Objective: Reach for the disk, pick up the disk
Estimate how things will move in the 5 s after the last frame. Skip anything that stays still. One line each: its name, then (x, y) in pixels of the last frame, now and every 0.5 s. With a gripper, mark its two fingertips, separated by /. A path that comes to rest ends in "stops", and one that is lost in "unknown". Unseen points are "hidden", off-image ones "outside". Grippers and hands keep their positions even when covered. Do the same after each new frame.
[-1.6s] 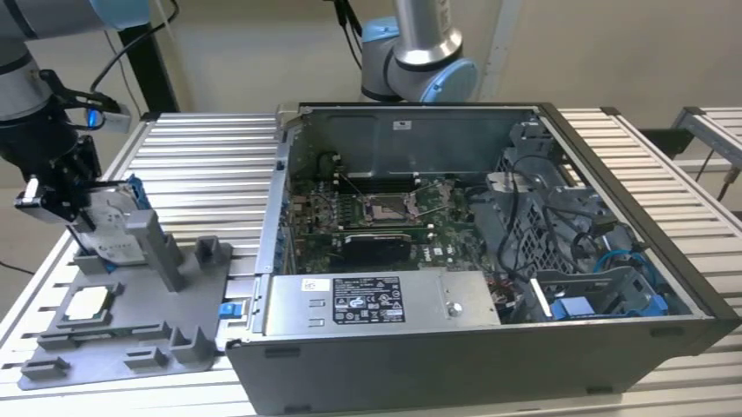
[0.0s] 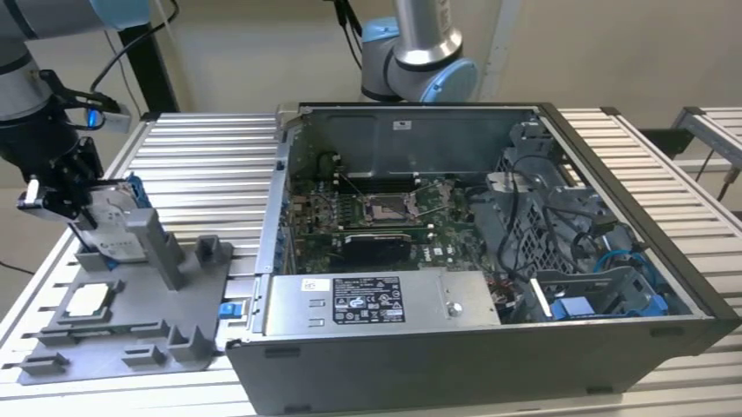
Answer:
hard disk in blue caddy: (115, 222) (115, 222) (115, 222) (115, 222) (114, 222) (114, 220) (113, 219) (112, 217) (109, 214) (107, 211) (105, 208)
robot gripper: (89, 228)/(94, 221) (89, 228)/(94, 221) (89, 228)/(94, 221) (89, 228)/(94, 221) (89, 228)/(93, 221) (87, 226)/(92, 219) (86, 224)/(90, 217) (84, 222)/(88, 215) (81, 218)/(86, 211) (79, 215)/(83, 208) (76, 211)/(81, 204)

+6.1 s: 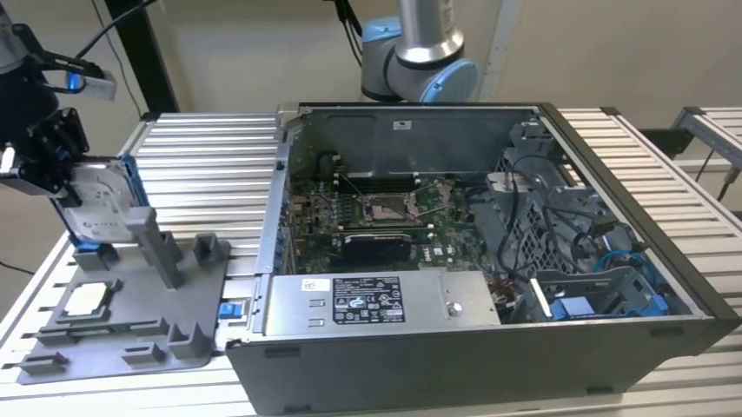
hard disk in blue caddy: (101, 203) (97, 197) (92, 188) (89, 183) (86, 178) (84, 175) (82, 172) (80, 169) (76, 162) (73, 155) (69, 148)
robot gripper: (72, 205)/(77, 198) (68, 199)/(73, 192) (61, 190)/(66, 183) (57, 185)/(62, 178) (53, 181)/(59, 174) (51, 178)/(57, 171) (48, 174)/(54, 168) (45, 171)/(51, 164) (40, 165)/(46, 158) (35, 158)/(42, 151) (30, 151)/(37, 145)

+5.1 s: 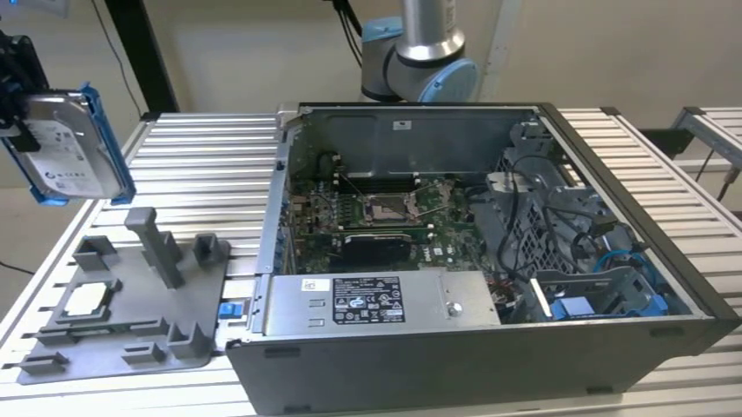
hard disk in blue caddy: (68, 147) (65, 141) (61, 133) (58, 127) (55, 122) (51, 116) (49, 110) (46, 103) (44, 97) (47, 92) (51, 87)
robot gripper: (29, 149)/(36, 144) (25, 144)/(32, 138) (20, 137)/(27, 131) (15, 130)/(22, 124) (11, 124)/(18, 118) (7, 118)/(14, 112) (5, 112)/(11, 107) (2, 106)/(8, 101) (0, 100)/(6, 95) (2, 95)/(8, 90) (4, 91)/(11, 86)

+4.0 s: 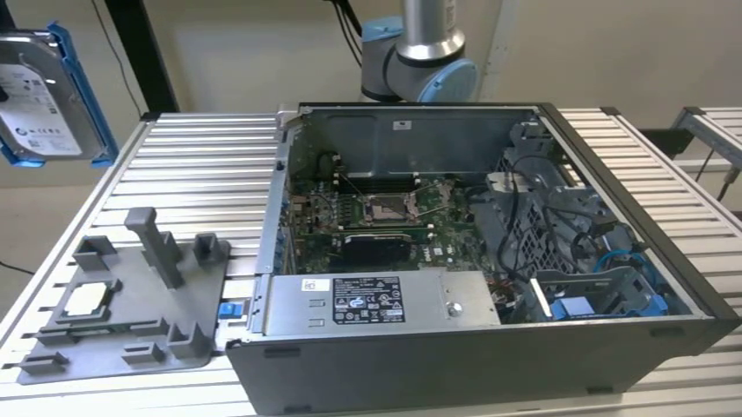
hard disk in blue caddy: (44, 97) (47, 92) (51, 87) (53, 81) (49, 73) (45, 65) (42, 58) (38, 50) (41, 49) (47, 49) (58, 49)
robot gripper: (0, 100)/(6, 95) (2, 95)/(8, 90) (4, 91)/(11, 86) (6, 87)/(13, 82) outside outside outside outside outside (1, 49)/(6, 45) (9, 50)/(16, 45)

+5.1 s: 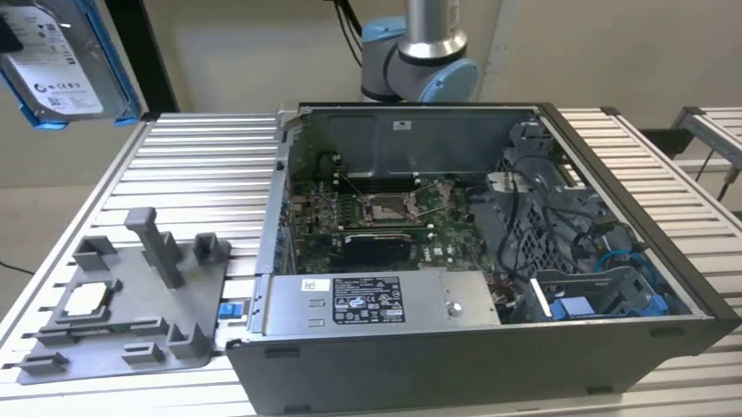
hard disk in blue caddy: (60, 49) (74, 49) (87, 49) (98, 49) (109, 49) (121, 49) (132, 49) (144, 49) (155, 49) (167, 49) (179, 49)
robot gripper: (10, 50)/(19, 45) (26, 50)/(33, 45) (40, 50)/(47, 45) (54, 50)/(61, 45) (68, 50)/(74, 45) (81, 50)/(88, 45) (94, 50)/(101, 45) (107, 50)/(114, 45) (121, 50)/(127, 45) (133, 50)/(139, 45) (145, 50)/(151, 45)

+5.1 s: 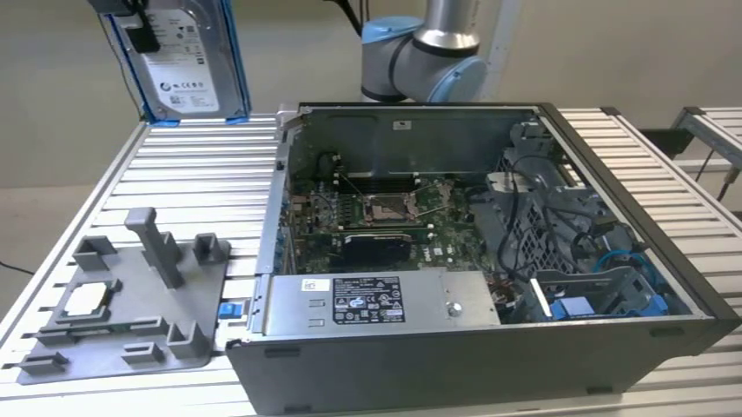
hard disk in blue caddy: (181, 49) (192, 49) (203, 49) (214, 49) (226, 49) (238, 49) (249, 49) (261, 49) (272, 49) (284, 49) (294, 49)
robot gripper: (147, 50)/(153, 45) (160, 50)/(165, 45) (173, 50)/(178, 45) (186, 50)/(191, 45) (199, 50)/(203, 45) (211, 50)/(216, 45) (224, 50)/(227, 45) (236, 50)/(240, 45) (248, 50)/(251, 45) (260, 50)/(262, 45) (270, 50)/(272, 45)

